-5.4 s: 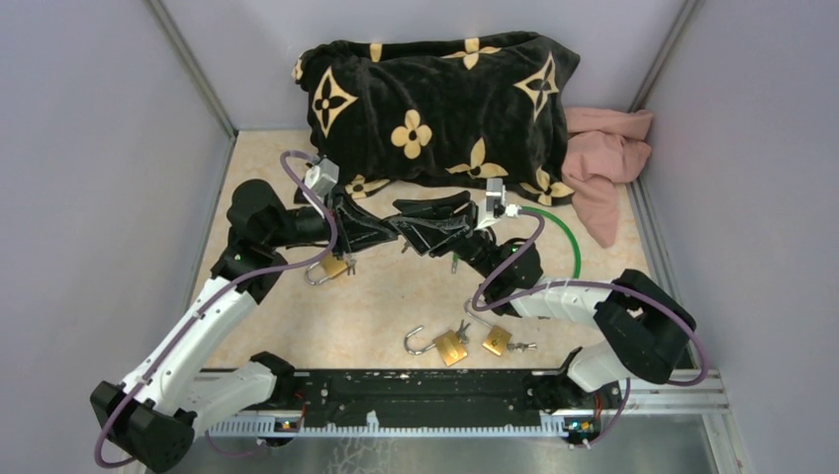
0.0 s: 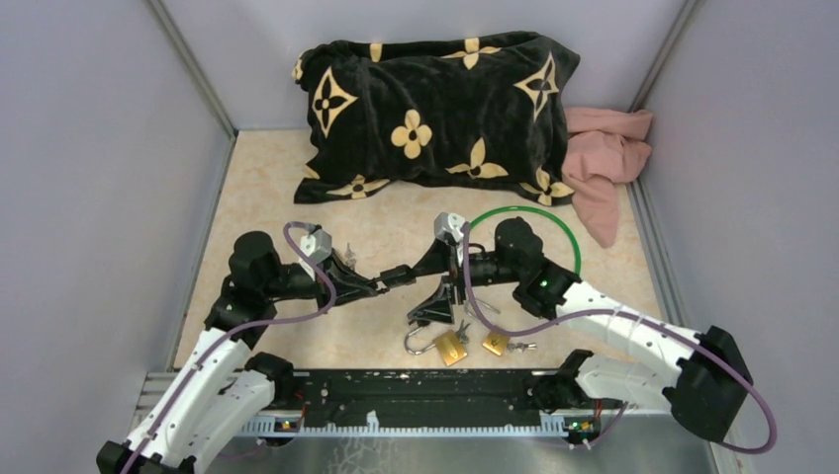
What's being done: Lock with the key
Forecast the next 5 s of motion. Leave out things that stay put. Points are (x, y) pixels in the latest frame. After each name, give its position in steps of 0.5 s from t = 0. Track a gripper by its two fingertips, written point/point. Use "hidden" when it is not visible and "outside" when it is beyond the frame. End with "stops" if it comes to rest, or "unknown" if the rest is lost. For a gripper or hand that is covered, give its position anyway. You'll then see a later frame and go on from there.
black padlock: (395, 276) (395, 278) (396, 279) (396, 281) (397, 283) (398, 284) (398, 286) (399, 287) stops
robot's right gripper: (407, 312)/(407, 274) (390, 311)/(391, 270) (387, 297)/(388, 283) (386, 297)/(387, 284) (387, 294)/(388, 282) (394, 285)/(396, 274) (391, 280)/(393, 268) (394, 297)/(396, 277) (396, 315)/(398, 277) (394, 310)/(396, 283) (392, 301)/(393, 289)

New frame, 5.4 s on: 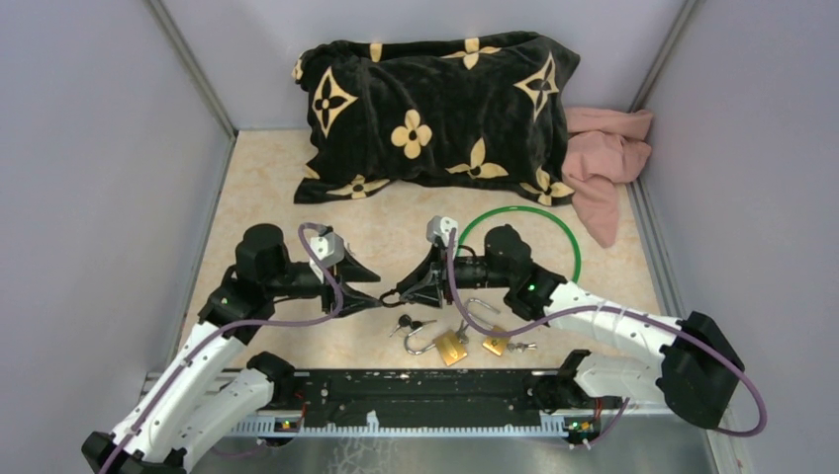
black padlock: (401, 293) (402, 292) (403, 290) (404, 289) (405, 287) (405, 285) (406, 284) (407, 282) stops
robot's left gripper: (380, 279)/(382, 301) (384, 285)/(387, 305) (390, 292)/(390, 292) (387, 301)/(387, 301) (387, 307)/(387, 307) (386, 314)/(386, 314) (386, 313)/(386, 313) (386, 309)/(386, 309) (391, 299)/(391, 299) (394, 286)/(394, 286) (398, 282)/(398, 282)
robot's right gripper: (399, 294)/(400, 283) (400, 288)/(401, 277) (398, 284)/(399, 272) (398, 299)/(398, 288) (404, 323)/(403, 299) (404, 321)/(404, 296) (402, 311)/(402, 301) (400, 309)/(399, 299) (397, 297)/(398, 288) (395, 288)/(398, 280) (396, 284)/(401, 277)

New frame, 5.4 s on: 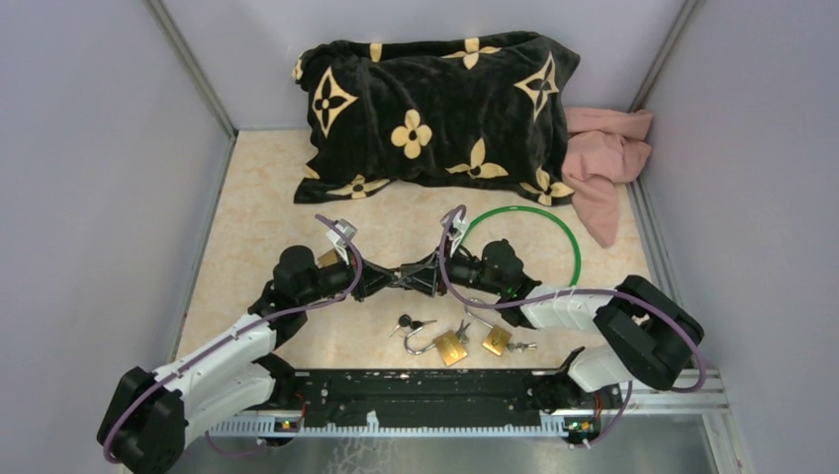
black padlock: (410, 276) (407, 273) (404, 270) (400, 266) (397, 263) (393, 260) (390, 257) (386, 253) (383, 250) (380, 247) (376, 243)
robot's left gripper: (399, 277)/(399, 277) (402, 270)/(402, 270) (414, 253)/(414, 253) (410, 241)/(410, 241) (409, 227)/(409, 227) (414, 225)/(415, 225) (418, 232)/(418, 232) (380, 247)/(380, 247) (361, 243)/(361, 243) (365, 238)/(365, 238) (368, 240)/(368, 240)
robot's right gripper: (397, 278)/(402, 271) (398, 271)/(403, 266) (400, 240)/(405, 233) (400, 227)/(404, 219) (399, 212)/(403, 205) (401, 207)/(405, 202) (405, 212)/(410, 205) (366, 234)/(371, 226) (344, 233)/(349, 224) (345, 226)/(351, 218) (349, 226)/(355, 219)

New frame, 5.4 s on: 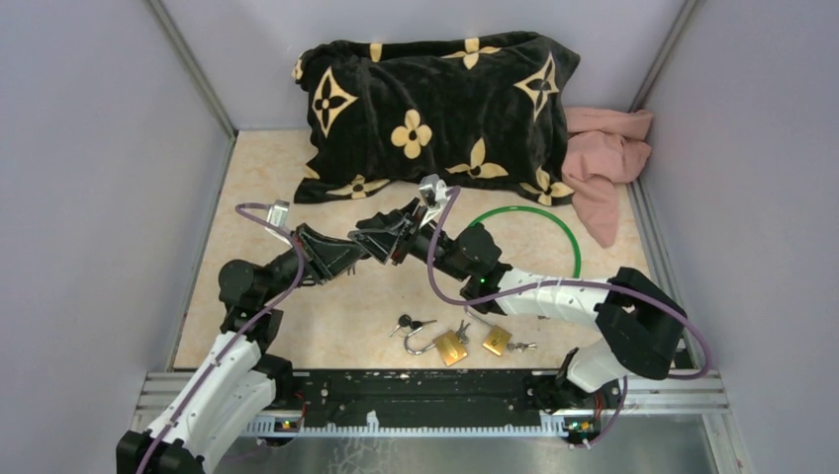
black padlock: (374, 241) (376, 245) (379, 248) (382, 252) (384, 256) (387, 259) (390, 263) (392, 267) (395, 270) (398, 274) (400, 278)
robot's left gripper: (368, 245)/(368, 245) (364, 253)/(364, 254) (369, 264)/(369, 264) (371, 274)/(371, 275) (372, 277)/(372, 278) (372, 281)/(372, 282) (371, 283)/(371, 284) (372, 285)/(372, 285) (372, 281)/(372, 281) (372, 279)/(372, 279) (381, 284)/(381, 284)
robot's right gripper: (350, 233)/(356, 225) (352, 250)/(360, 235) (380, 287)/(389, 256) (397, 296)/(403, 259) (415, 303)/(419, 259) (420, 285)/(421, 271) (419, 288)/(421, 268) (419, 277)/(420, 270) (416, 279)/(416, 278) stops

